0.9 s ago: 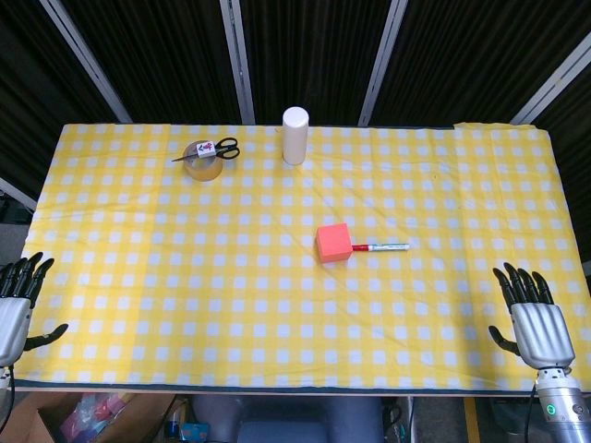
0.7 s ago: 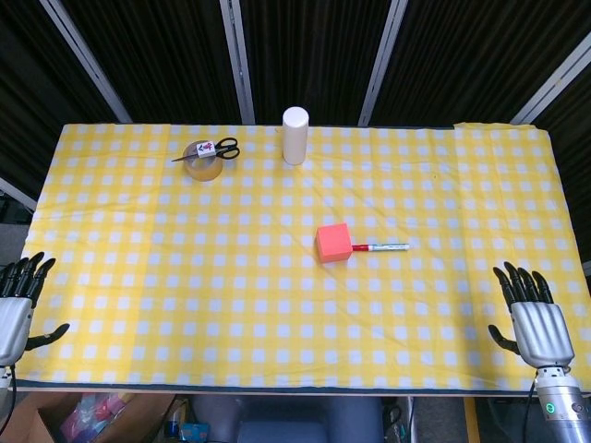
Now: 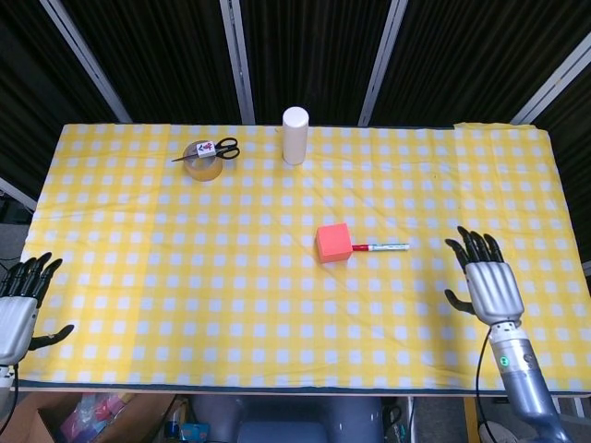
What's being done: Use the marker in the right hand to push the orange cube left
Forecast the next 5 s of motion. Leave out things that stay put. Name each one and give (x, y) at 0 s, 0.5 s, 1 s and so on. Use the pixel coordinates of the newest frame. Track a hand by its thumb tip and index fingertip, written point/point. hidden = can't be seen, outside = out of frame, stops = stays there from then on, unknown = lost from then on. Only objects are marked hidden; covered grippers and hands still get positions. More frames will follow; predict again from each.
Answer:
orange cube: (333, 243) (333, 243) (333, 243) (333, 243) (333, 243) (333, 243) (333, 243) (333, 243) (329, 243) (314, 245) (312, 246)
marker with red cap: (380, 247) (380, 247) (380, 247) (380, 247) (379, 245) (380, 238) (392, 234) (391, 236) (376, 241) (360, 243) (367, 244)
right robot hand: (446, 291)/(446, 241) (395, 258)/(392, 226) (390, 256)/(390, 228) (387, 254)/(387, 235) (383, 250)/(383, 240) (385, 243)/(386, 234) (396, 239)/(398, 230) (396, 241)/(398, 232) (382, 245)/(382, 237) (365, 247)/(365, 239) (373, 247)/(373, 239)

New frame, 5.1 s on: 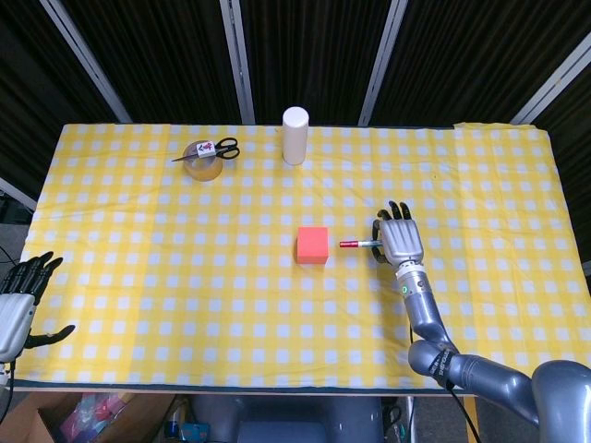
orange cube: (312, 246) (295, 247) (284, 249) (279, 249) (279, 249) (277, 249) (262, 246) (241, 244) stops
marker with red cap: (368, 244) (339, 247) (334, 249) (340, 255) (348, 263) (339, 266) (305, 254) (284, 252) (289, 251) (325, 248) (384, 260)
right robot hand: (374, 247)/(375, 239) (344, 251)/(344, 243) (340, 253)/(340, 245) (345, 258)/(346, 250) (353, 267)/(355, 259) (343, 270)/(345, 261) (310, 259)/(313, 249) (290, 257)/(291, 247) (294, 255)/(295, 246) (330, 253)/(332, 243) (390, 265)/(392, 256)

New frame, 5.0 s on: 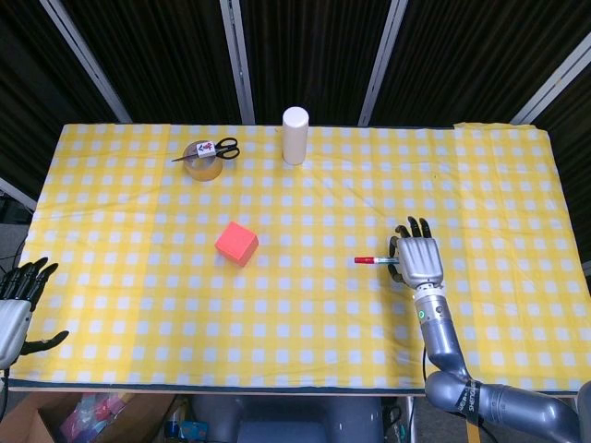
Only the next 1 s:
right robot hand: (390, 265)/(392, 256) (394, 259)/(391, 238) (418, 269)/(413, 243)

